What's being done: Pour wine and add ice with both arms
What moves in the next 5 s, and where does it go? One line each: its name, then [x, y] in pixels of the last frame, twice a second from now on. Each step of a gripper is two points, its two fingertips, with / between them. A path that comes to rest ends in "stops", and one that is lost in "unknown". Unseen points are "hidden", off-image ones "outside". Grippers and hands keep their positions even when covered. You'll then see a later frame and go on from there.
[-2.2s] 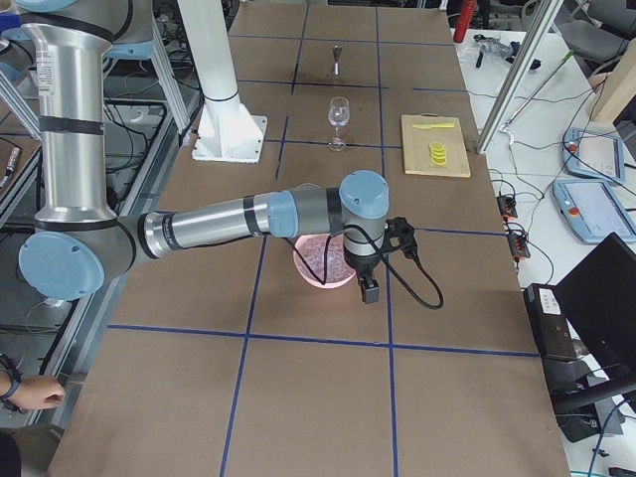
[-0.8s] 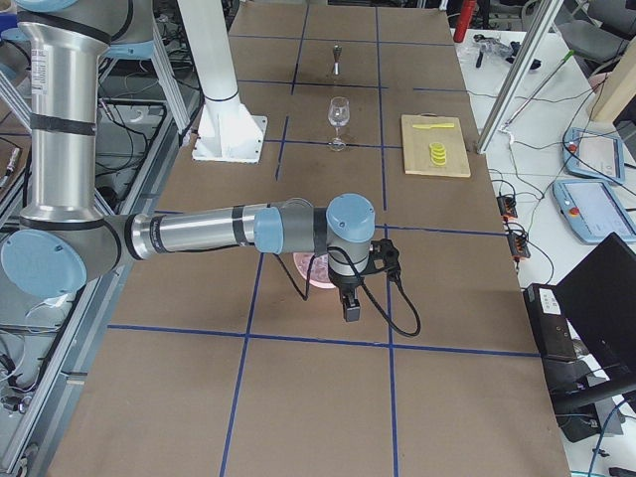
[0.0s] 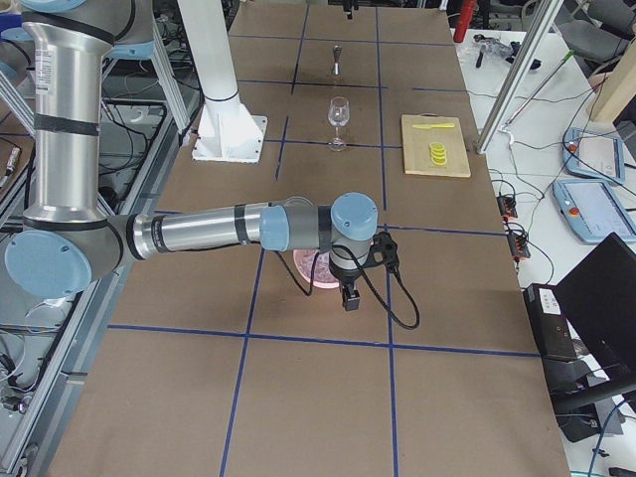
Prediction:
robot's left gripper: [351, 19]/[345, 28] [328, 29]/[323, 40] [301, 57]/[299, 68] [296, 65]/[298, 75] [309, 62]/[312, 72] [317, 62]/[320, 72] [320, 64]/[323, 73] [328, 60]/[331, 69] [335, 61]/[338, 69] stops
robot's right gripper: [338, 270]/[347, 303] [339, 264]/[348, 296] [341, 259]/[350, 291] [342, 256]/[352, 288] [342, 253]/[353, 285] stops

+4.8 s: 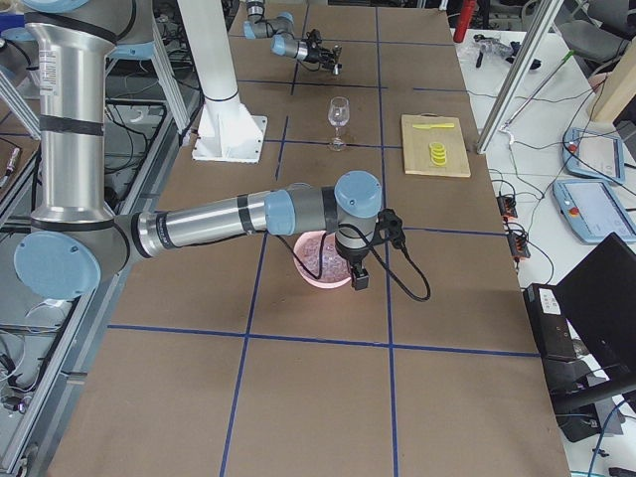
steel jigger: [337, 60] [337, 59] [337, 59] [339, 60] [341, 61] [341, 64] [340, 69] [339, 76] [341, 81] stops
robot's left gripper: [337, 63]/[339, 71] [339, 65]/[340, 69] [341, 65]/[341, 67] [344, 62]/[344, 64] [347, 68]/[346, 70] [347, 70]/[345, 74] [346, 81]/[344, 86] [347, 88]/[344, 93] [351, 90]/[348, 95] stops

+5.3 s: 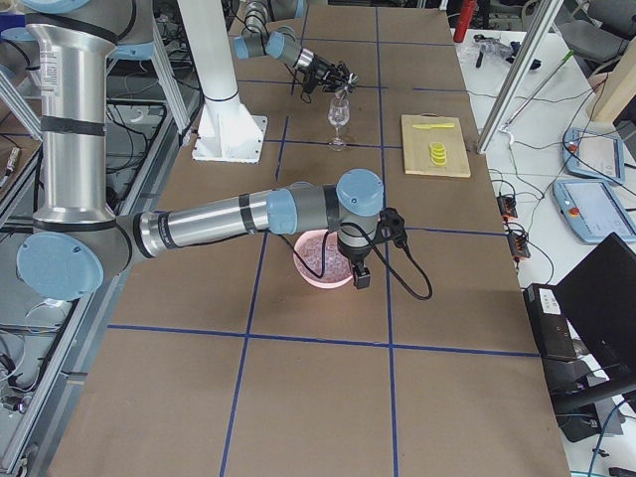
steel jigger: [346, 85] [346, 85] [347, 78] [347, 68] [346, 57] [345, 49] [345, 49] [345, 48] [343, 50] [338, 56] [335, 60]
robot's left gripper: [354, 91]/[351, 95] [354, 91]/[352, 94] [356, 86]/[354, 90] [354, 77]/[351, 81] [351, 62]/[348, 66] [350, 54]/[348, 58] [350, 53]/[348, 57] [350, 55]/[349, 58] [348, 56]/[347, 59] [341, 64]/[340, 66] [339, 68]/[338, 70]

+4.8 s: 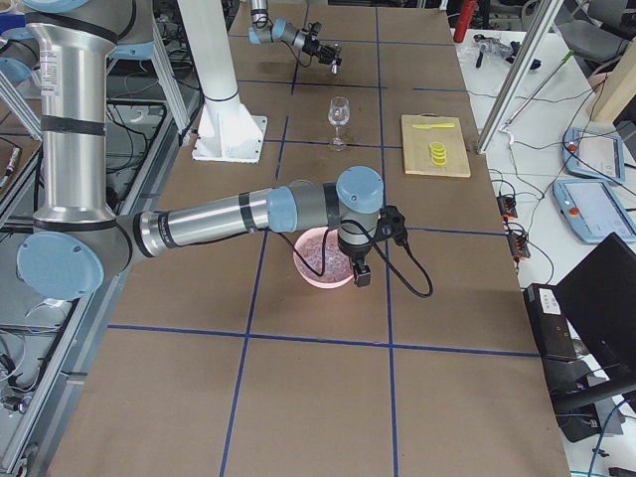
robot's left gripper: [339, 66]/[338, 69] [338, 70]/[337, 72] [338, 71]/[337, 73] [338, 69]/[335, 74] [335, 67]/[331, 75] [329, 64]/[322, 74] [326, 48]/[316, 58] [342, 25]/[331, 36] [360, 13]/[352, 24] [357, 8]/[352, 16] [353, 7]/[349, 15]
robot's right gripper: [347, 249]/[358, 281] [347, 249]/[358, 280] [347, 249]/[358, 280] [347, 248]/[358, 279] [347, 246]/[357, 278] [347, 245]/[357, 276] [347, 245]/[357, 276] [347, 246]/[357, 277] [345, 245]/[353, 277] [336, 230]/[341, 259] [329, 227]/[329, 253]

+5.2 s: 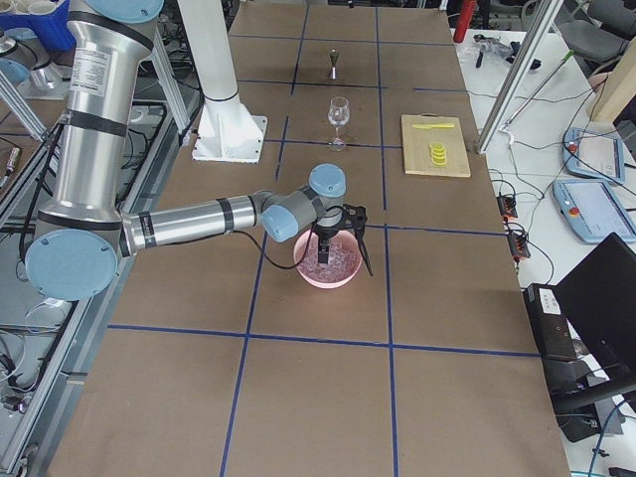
clear ice cube: [318, 268] [318, 268] [318, 267] [319, 264] [320, 261] [329, 227] [332, 180] [333, 144] [335, 126] [336, 109] hidden
robot's right gripper: [326, 234]/[324, 260] [329, 247]/[321, 272] [328, 248]/[320, 270] [329, 248]/[321, 268] [326, 255]/[324, 262] [335, 224]/[333, 230] [342, 165]/[340, 172] [332, 105]/[329, 111] [332, 89]/[330, 94] [337, 94]/[334, 100] [344, 89]/[334, 107]

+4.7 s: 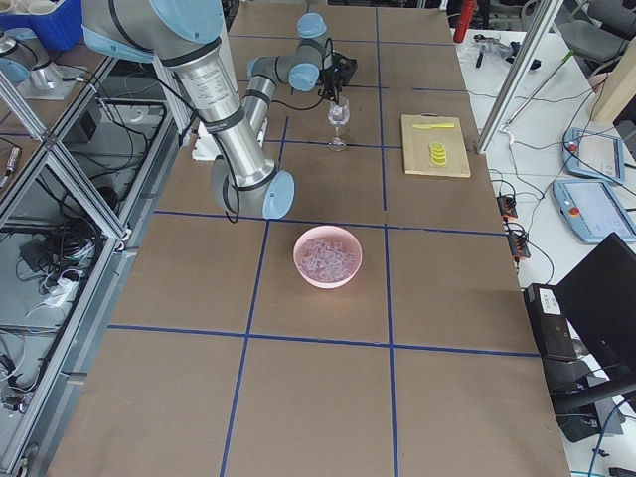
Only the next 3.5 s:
clear ice cube: [337, 103] hidden hidden hidden [339, 120] stops
robot's left gripper: [350, 3]/[345, 10] [350, 3]/[345, 11] [350, 4]/[345, 11] [351, 4]/[346, 11] [351, 5]/[346, 13] outside/[349, 4] outside outside
robot's right gripper: [338, 95]/[334, 101] [346, 92]/[335, 112] [355, 138]/[346, 160] [362, 208]/[364, 234] [339, 277]/[349, 308] [331, 288]/[343, 320] [333, 282]/[345, 314] [335, 280]/[347, 312]

